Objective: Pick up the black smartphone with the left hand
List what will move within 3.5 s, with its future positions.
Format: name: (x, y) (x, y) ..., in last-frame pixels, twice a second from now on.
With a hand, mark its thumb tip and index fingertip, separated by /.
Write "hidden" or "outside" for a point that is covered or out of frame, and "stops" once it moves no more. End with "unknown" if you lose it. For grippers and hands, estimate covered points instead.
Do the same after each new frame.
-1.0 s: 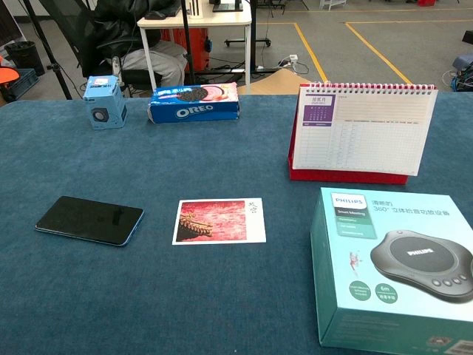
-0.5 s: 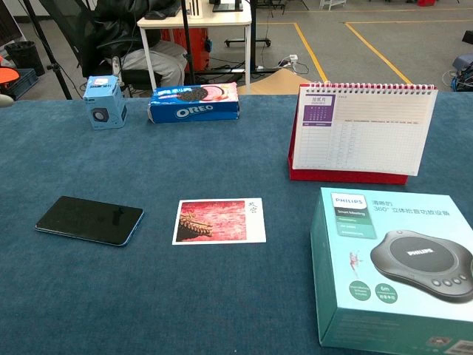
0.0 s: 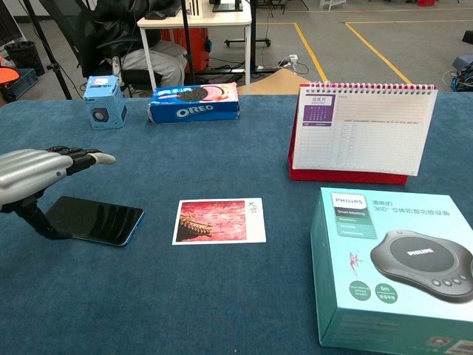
black smartphone with light blue back: (91, 220) (91, 220) (92, 220) (93, 219) (95, 214) (94, 215) (99, 211) (109, 200)
left robot hand: (69, 236)/(115, 160) (74, 241)/(116, 167) (79, 240)/(119, 170) (83, 241)/(121, 172) (79, 230)/(118, 185) (73, 221)/(112, 202) (84, 204)/(119, 198) (103, 184)/(134, 177)

